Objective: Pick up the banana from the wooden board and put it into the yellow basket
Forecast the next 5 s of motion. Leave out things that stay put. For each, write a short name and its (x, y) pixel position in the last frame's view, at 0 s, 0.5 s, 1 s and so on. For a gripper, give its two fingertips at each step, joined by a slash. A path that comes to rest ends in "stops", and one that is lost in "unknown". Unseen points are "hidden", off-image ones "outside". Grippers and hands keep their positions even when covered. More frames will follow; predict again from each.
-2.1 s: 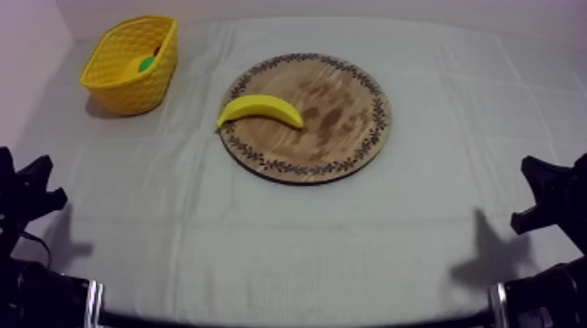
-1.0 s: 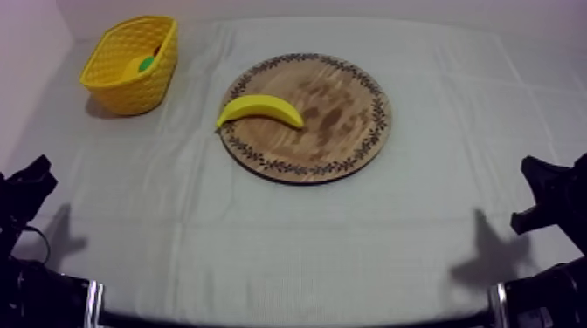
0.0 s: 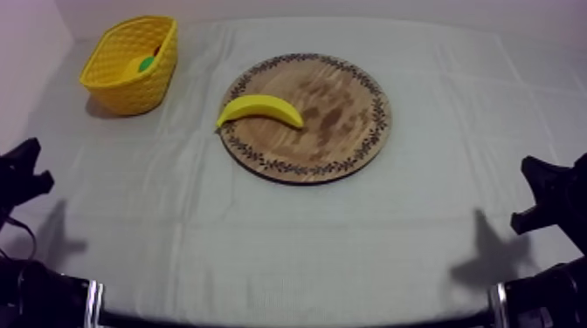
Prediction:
robot's left gripper: (34, 145)/(34, 145) (2, 75)/(2, 75) outside outside outside outside outside (225, 28)/(225, 28) (204, 8)/(217, 40) (211, 14)/(220, 59) (223, 61)/(229, 102)

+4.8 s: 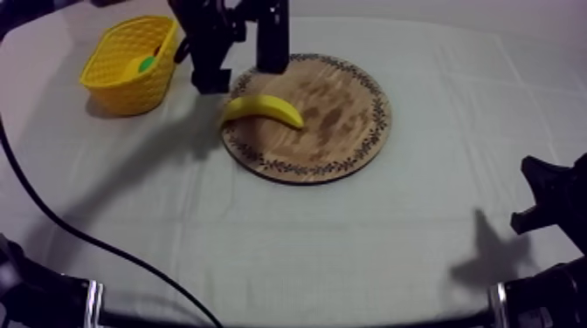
yellow banana: (260, 107) (260, 107) (260, 107) (261, 108) (255, 100) (240, 78) (225, 56) hidden hidden hidden (120, 16)
robot's left gripper: (218, 48)/(225, 91) (231, 72)/(238, 110) (248, 85)/(253, 120) (253, 90)/(258, 122) (257, 96)/(259, 118) (255, 92)/(258, 108) (231, 56)/(235, 73) (150, 17)/(160, 33) outside outside (112, 5)/(127, 5)

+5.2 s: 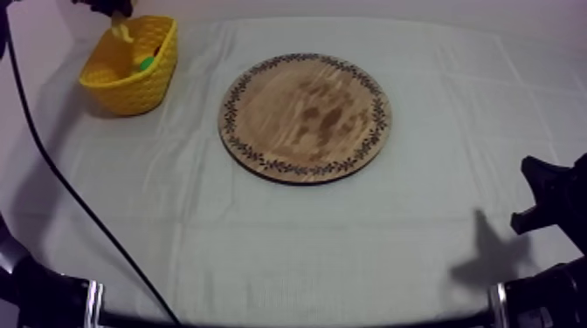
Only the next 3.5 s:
yellow banana: (121, 23) (118, 35) (134, 59) stops
robot's left gripper: (111, 15)/(125, 15) (107, 28)/(122, 27) (95, 23)/(127, 23) outside outside outside (9, 113)/(9, 113) (40, 156)/(40, 156)

